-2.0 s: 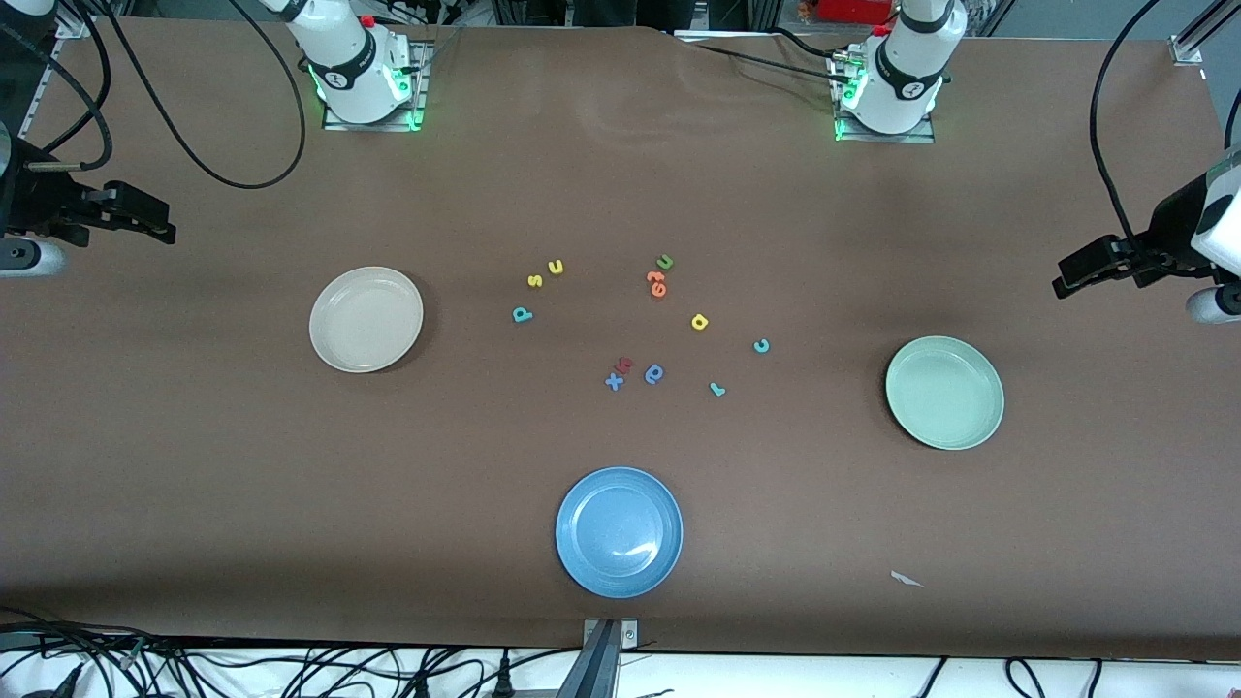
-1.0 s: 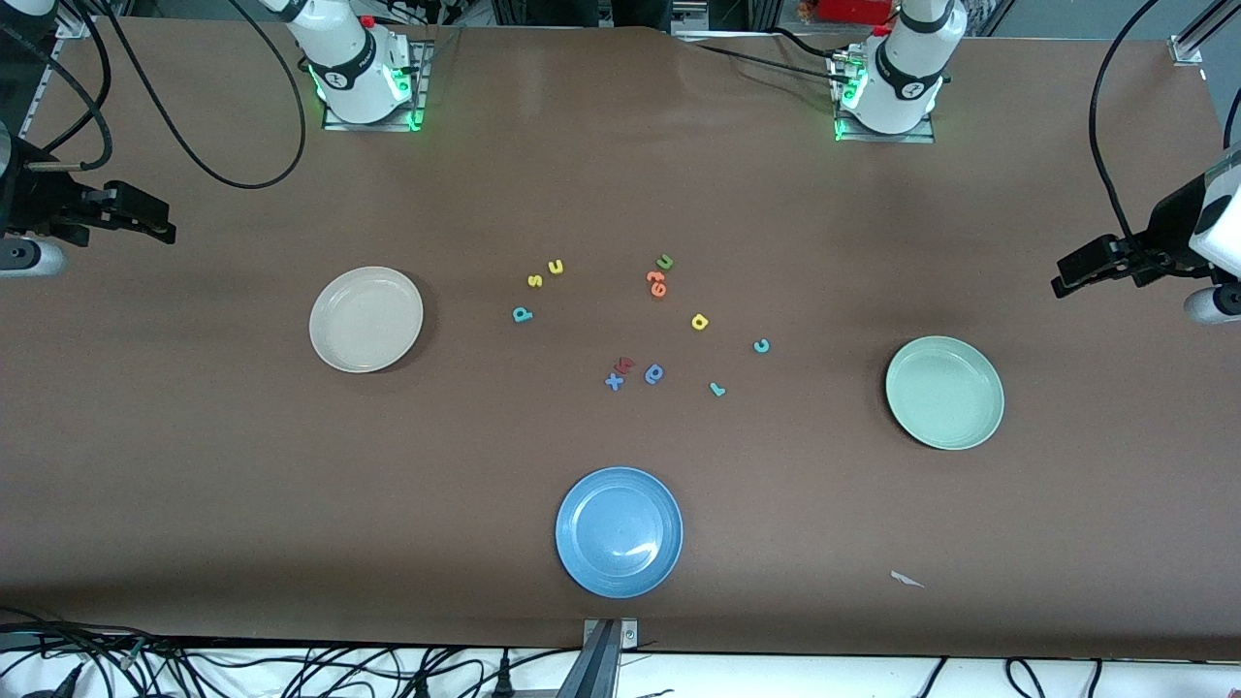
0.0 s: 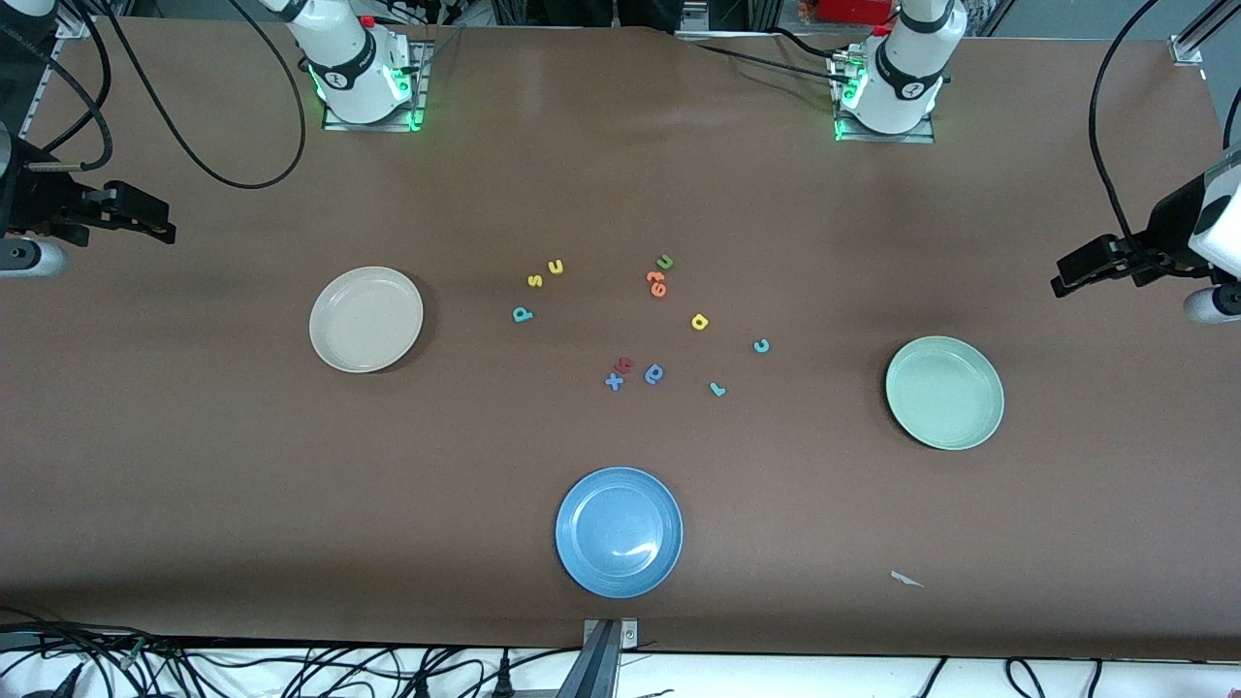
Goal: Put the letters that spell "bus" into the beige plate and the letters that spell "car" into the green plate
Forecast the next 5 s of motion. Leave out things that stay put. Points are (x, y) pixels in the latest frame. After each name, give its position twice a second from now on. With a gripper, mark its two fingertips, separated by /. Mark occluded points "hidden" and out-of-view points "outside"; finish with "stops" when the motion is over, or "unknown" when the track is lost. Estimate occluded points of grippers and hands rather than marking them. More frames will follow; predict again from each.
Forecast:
robot's left gripper: (1057, 288)/(1130, 278) (1057, 288)/(1130, 278) (1057, 288)/(1130, 278) (1057, 288)/(1130, 278) (1056, 288)/(1130, 278) (1056, 288)/(1130, 278) (1056, 288)/(1129, 278) (1001, 310)/(1072, 303) (917, 361)/(976, 357) (816, 366)/(873, 368) (745, 345)/(797, 349)

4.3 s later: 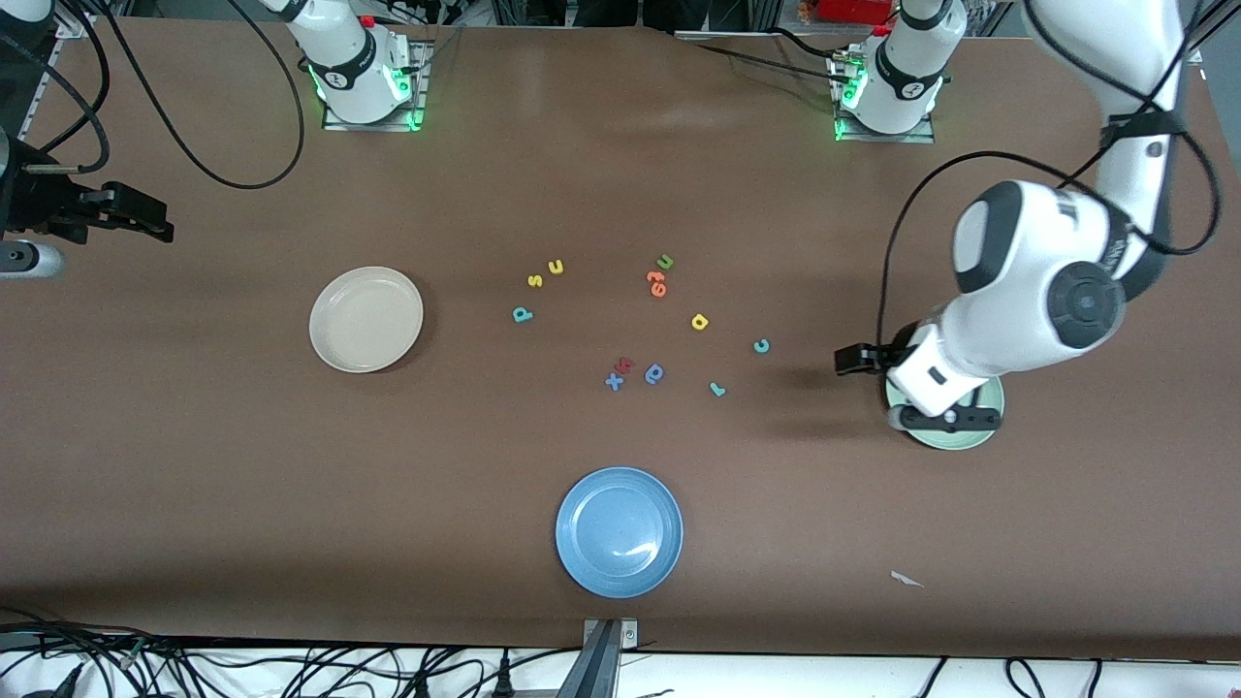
robot's left gripper: (844, 367)/(902, 369) (759, 354)/(813, 356) (730, 333)/(781, 338) (743, 339)/(794, 342) (748, 339)/(794, 339) (739, 339)/(781, 337) (739, 344)/(768, 341) (747, 342)/(761, 340) (802, 354)/(818, 355) (899, 377)/(915, 382) (899, 375)/(941, 393)
robot's right gripper: (90, 237)/(168, 235) (86, 233)/(163, 233) (87, 232)/(164, 232) (93, 232)/(170, 232) (85, 247)/(163, 247) (133, 263)/(204, 258) (189, 279)/(256, 271) (219, 286)/(283, 276) (310, 303)/(371, 295) (397, 318)/(454, 316) (435, 322)/(492, 322)

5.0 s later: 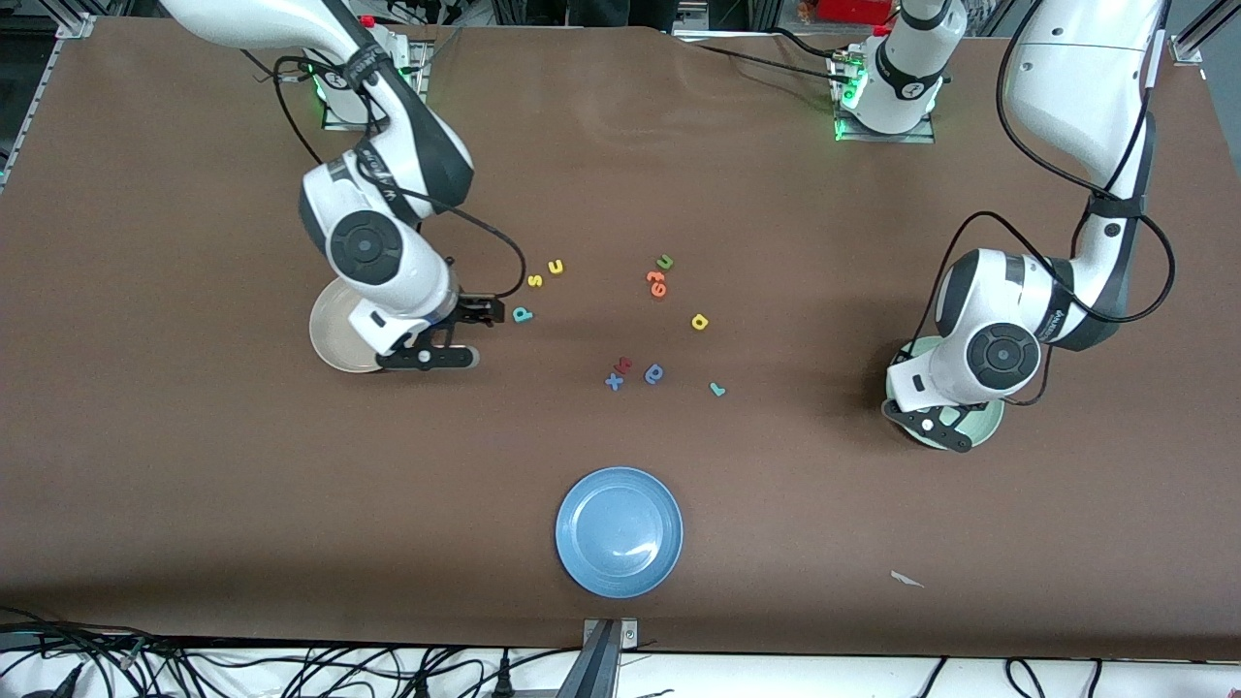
yellow letter a: (698, 322) (698, 322) (698, 322) hidden hidden hidden hidden hidden hidden hidden (938, 405)
robot's left gripper: (906, 375)/(944, 394) (782, 369)/(834, 373) (700, 344)/(749, 337) (683, 325)/(722, 316) (686, 321)/(712, 315) (689, 322)/(709, 317) (692, 324)/(708, 320) (754, 358)/(771, 355) (866, 391)/(884, 393) (934, 390)/(960, 404) (814, 384)/(865, 384)
robot's right gripper: (429, 322)/(486, 322) (473, 323)/(525, 320) (496, 323)/(544, 312) (498, 322)/(545, 310) (502, 322)/(543, 310) (515, 321)/(533, 315) (517, 321)/(530, 317) (504, 325)/(540, 314) (500, 328)/(542, 313) (499, 336)/(543, 319) (505, 336)/(539, 322)

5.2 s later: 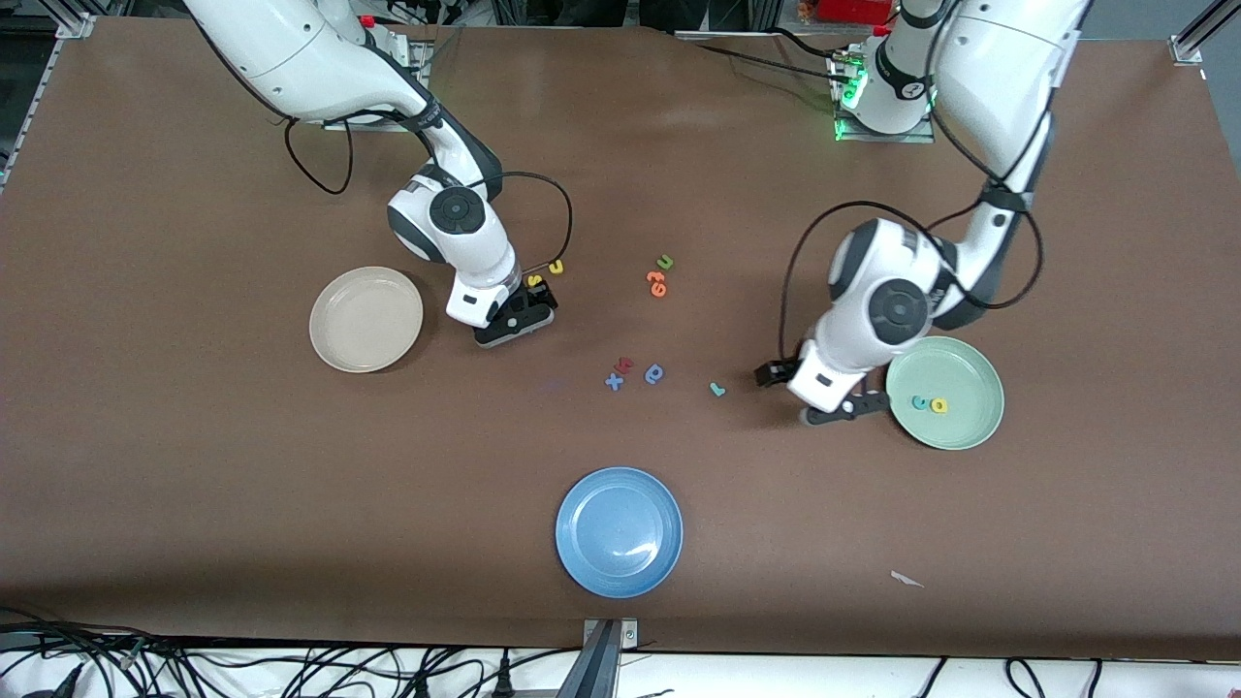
teal letter r: (717, 390) hidden hidden hidden hidden hidden hidden hidden hidden (952, 427) (952, 427)
teal letter b: hidden hidden hidden (496, 330) (434, 331) hidden (382, 353) stops
robot's left gripper: (764, 379)/(813, 368) (697, 385)/(736, 360) (697, 397)/(726, 376) (706, 396)/(722, 384) (715, 391)/(723, 386) (784, 399)/(793, 396) (893, 405)/(904, 406) (936, 399)/(965, 408) (926, 406)/(983, 407) (937, 374)/(997, 372) (994, 305)/(1059, 304)
robot's right gripper: (507, 335)/(536, 323) (510, 334)/(530, 326) (509, 335)/(528, 328) (482, 332)/(500, 327) (425, 331)/(443, 325) (351, 327)/(372, 320) (369, 313)/(410, 301) (467, 288)/(507, 280) (510, 283)/(548, 277) (509, 291)/(544, 286) (513, 291)/(544, 287)

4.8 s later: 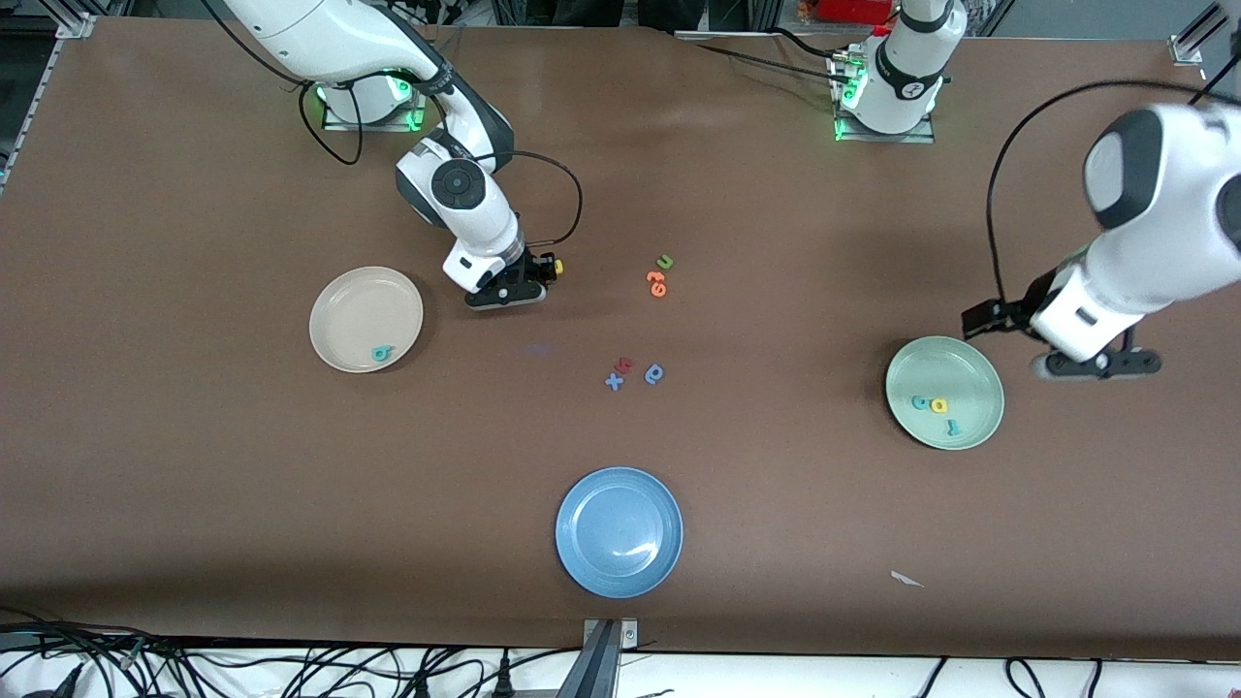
robot's left gripper: (968, 331)/(1031, 329) (1035, 290)/(1106, 290) (1029, 294)/(1104, 298) (1043, 281)/(1121, 285) (1052, 260)/(1132, 264) (1050, 265)/(1130, 269) (1052, 267)/(1131, 270) (1044, 268)/(1123, 272) (1051, 273)/(1133, 277) (1038, 275)/(1119, 281) (1037, 276)/(1118, 282)
robot's right gripper: (510, 292)/(543, 287) (521, 291)/(544, 287) (527, 290)/(542, 288) (495, 296)/(510, 294) (392, 321)/(409, 316) (365, 323)/(395, 315) (447, 293)/(482, 288) (521, 272)/(555, 268) (539, 263)/(573, 258) (536, 269)/(570, 263) (541, 271)/(567, 267)

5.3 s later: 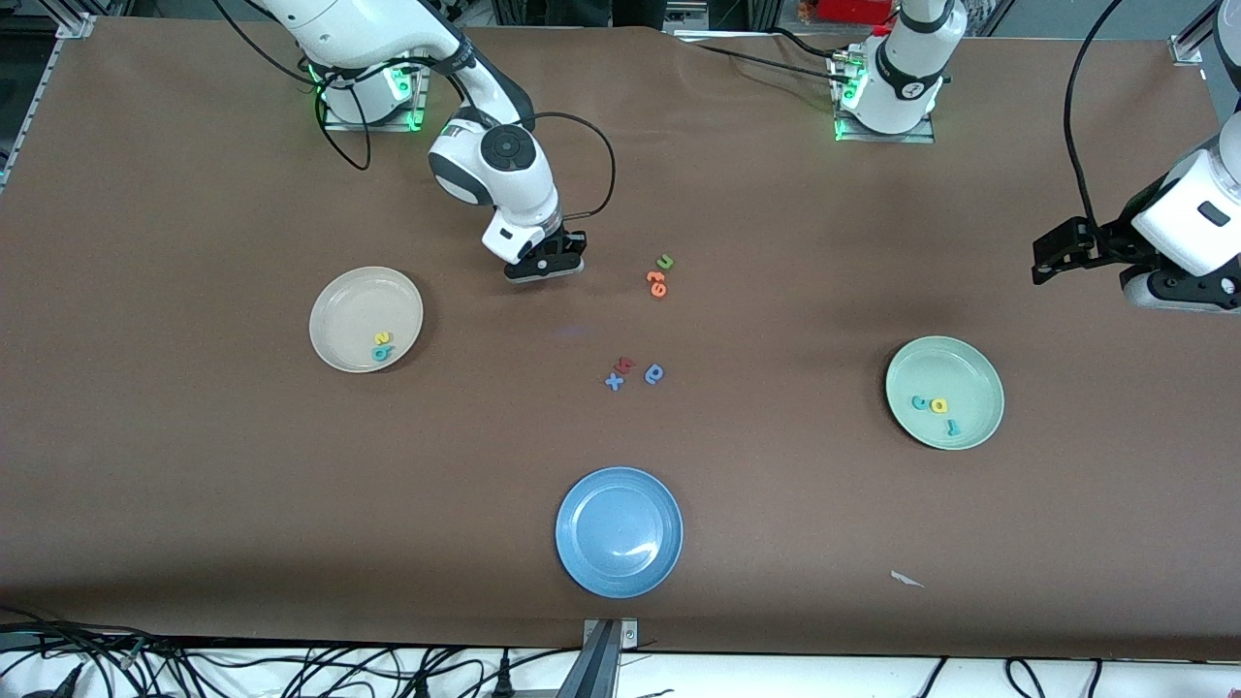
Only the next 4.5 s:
robot's right gripper: (547, 272)/(564, 269) (530, 285)/(543, 284) (418, 309)/(433, 307) (361, 315)/(386, 311) (318, 314)/(376, 309) (291, 298)/(354, 292) (202, 274)/(274, 264) (117, 239)/(194, 226) (122, 243)/(198, 229) (110, 241)/(187, 229)

